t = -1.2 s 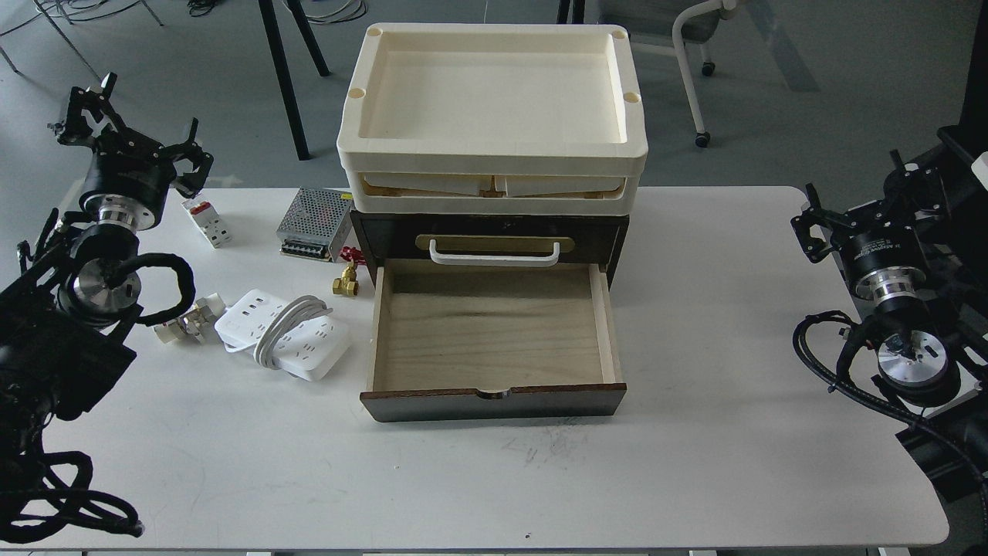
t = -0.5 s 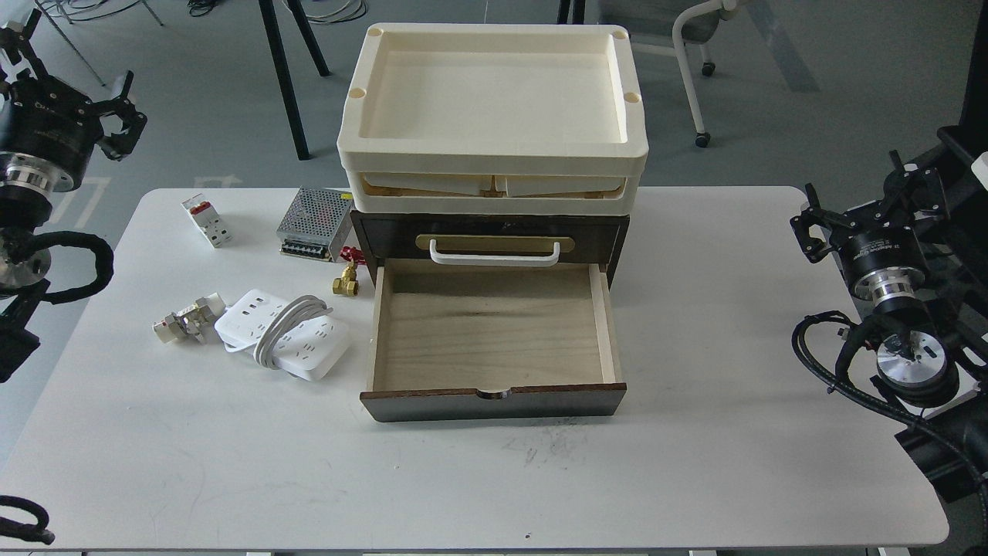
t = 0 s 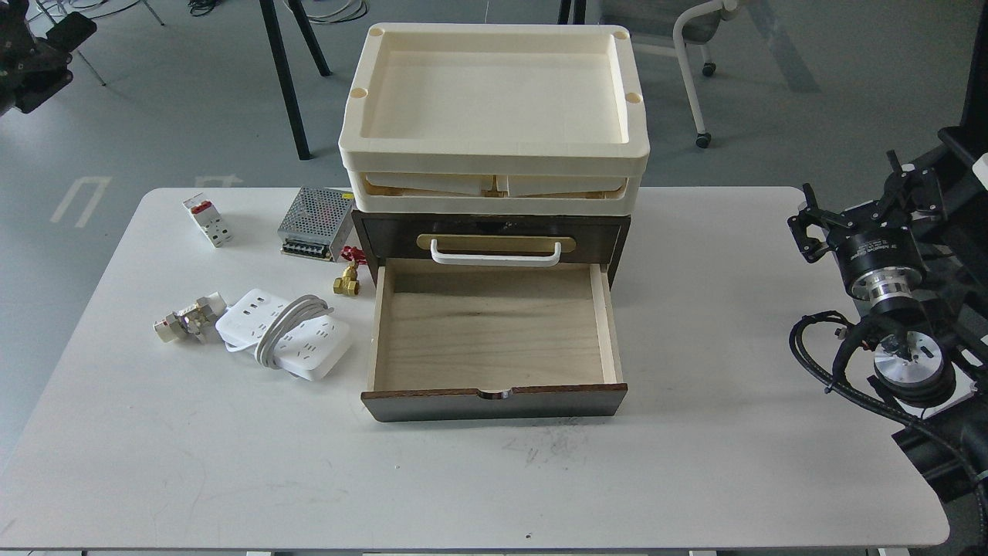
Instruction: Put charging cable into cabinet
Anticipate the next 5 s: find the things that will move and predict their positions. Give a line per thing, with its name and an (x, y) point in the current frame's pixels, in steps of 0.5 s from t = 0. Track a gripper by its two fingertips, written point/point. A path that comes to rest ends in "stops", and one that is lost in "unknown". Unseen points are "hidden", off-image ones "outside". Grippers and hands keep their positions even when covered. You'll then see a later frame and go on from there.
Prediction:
white power strip with coiled cable: (284, 334) (284, 334) (284, 334) (284, 334) (283, 332) (263, 302) (221, 202) (256, 64) (418, 58) (423, 204) (423, 326)
robot's left gripper: outside/(95, 45) (210, 206)/(161, 200) (294, 303)/(255, 280) (296, 333)/(269, 316) (296, 328)/(281, 320) (267, 304)/(262, 301) (182, 209)/(177, 207) outside (397, 24)/(392, 17) (360, 198)/(357, 193) (408, 313)/(406, 309)

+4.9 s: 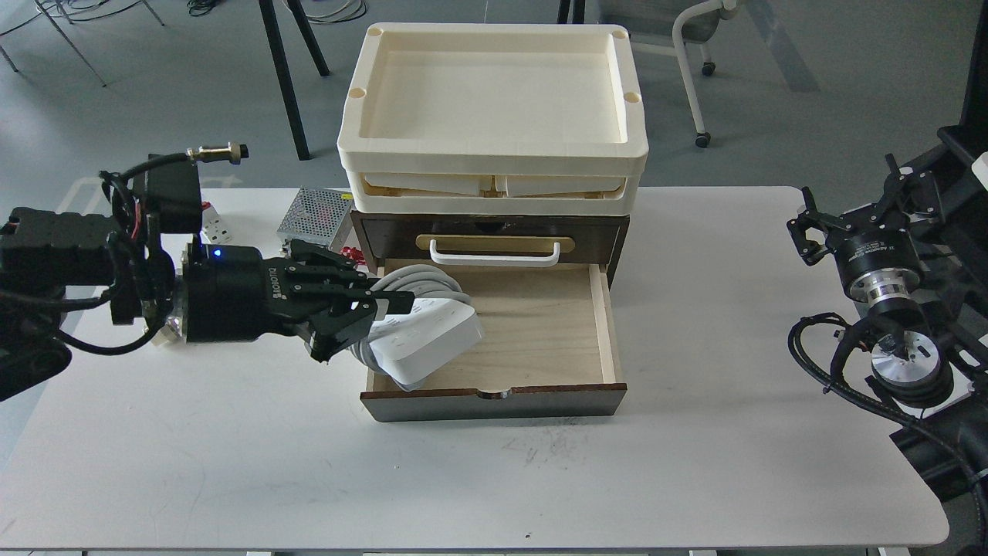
white power strip with coiled cable: (417, 326) (451, 326) (465, 343) (463, 334) (463, 324) (477, 324) (480, 327) (470, 333) stops
robot's left gripper: (402, 302)/(399, 298) (446, 306)/(443, 302) (457, 325)/(454, 321) (451, 317)/(447, 313) (444, 308)/(439, 304) (466, 311)/(461, 306) (475, 305)/(466, 297) (479, 318)/(451, 290) (543, 207)/(504, 196) outside outside/(159, 13)

